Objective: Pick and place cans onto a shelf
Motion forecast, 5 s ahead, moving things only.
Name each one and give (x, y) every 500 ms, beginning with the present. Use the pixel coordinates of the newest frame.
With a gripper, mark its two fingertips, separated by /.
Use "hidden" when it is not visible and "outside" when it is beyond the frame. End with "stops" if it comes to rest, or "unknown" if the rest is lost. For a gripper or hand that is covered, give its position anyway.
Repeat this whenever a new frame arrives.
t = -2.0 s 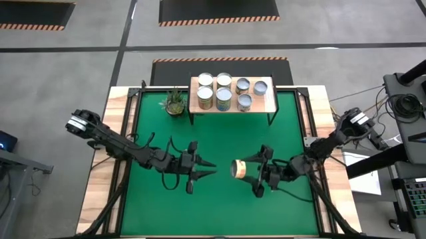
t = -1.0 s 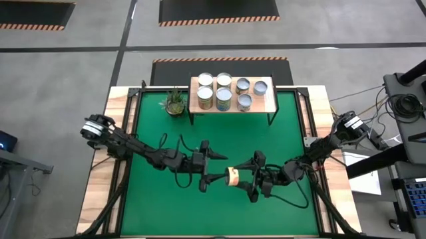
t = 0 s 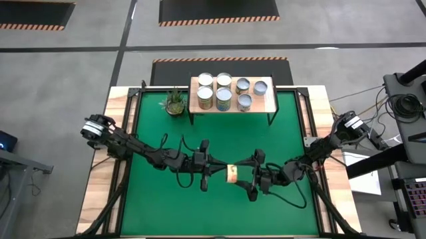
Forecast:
short can with orange label: (232, 173) (229, 171) (219, 169) (205, 176) hidden hidden hidden hidden (213, 175) stops
robot's left gripper: (227, 166)/(227, 166) (225, 166)/(225, 166) (216, 163)/(216, 163) (195, 164)/(195, 164) (183, 177)/(183, 177) (183, 174)/(184, 178) (182, 182)/(182, 185) (178, 184)/(178, 184) (189, 181)/(189, 181) (199, 170)/(199, 170) (202, 177)/(202, 177)
robot's right gripper: (231, 180)/(234, 164) (234, 178)/(238, 160) (237, 174)/(240, 157) (243, 167)/(248, 149) (253, 156)/(259, 138) (253, 156)/(259, 138) (253, 156)/(259, 138) (253, 156)/(259, 138) (253, 156)/(259, 138) (250, 164)/(252, 146) (242, 182)/(244, 166)

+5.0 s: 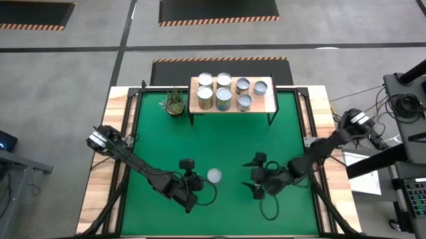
short can with orange label: (214, 175) (214, 175) (213, 177) (220, 168) (240, 143) (259, 117) (262, 105) stops
robot's left gripper: (202, 177)/(202, 177) (203, 177)/(203, 177) (204, 177)/(204, 177) (204, 176)/(204, 176) (206, 168)/(206, 168) (197, 155)/(197, 155) (194, 151)/(194, 151) stops
robot's right gripper: (242, 182)/(244, 166) (223, 185)/(222, 171) (215, 186)/(214, 172) (211, 186)/(210, 174) (233, 159)/(233, 146) (255, 123)/(261, 112) (257, 107)/(264, 99) (255, 107)/(263, 96) (260, 103)/(267, 93) (259, 100)/(260, 100) (261, 101)/(261, 101)

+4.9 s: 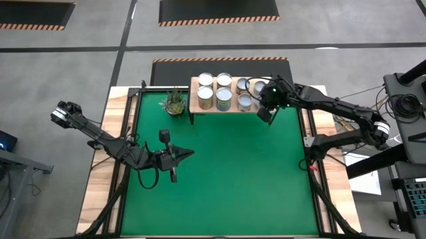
robot's left gripper: (194, 151)/(194, 151) (194, 151)/(194, 151) (194, 151)/(194, 151) (194, 151)/(194, 151) (194, 149)/(194, 149) (194, 149)/(194, 149) (194, 149)/(194, 149) (187, 152)/(187, 152) (176, 152)/(176, 152) (170, 145)/(170, 145) (168, 143)/(168, 143)
robot's right gripper: (260, 101)/(260, 101) (260, 97)/(260, 97) (262, 87)/(262, 86) (257, 85)/(257, 85) (260, 87)/(260, 86) (260, 88)/(260, 87) (259, 87)/(259, 86) (254, 101)/(254, 101) (254, 136)/(254, 135) (260, 138)/(260, 138) (265, 140)/(265, 140)

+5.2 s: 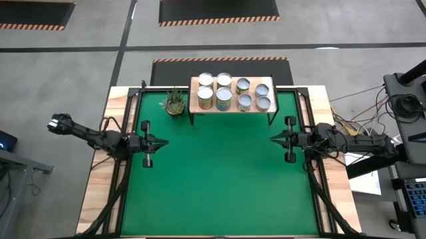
robot's right gripper: (266, 141)/(266, 141) (269, 141)/(269, 140) (269, 139)/(269, 139) (268, 134)/(268, 134) (268, 131)/(268, 130) stops

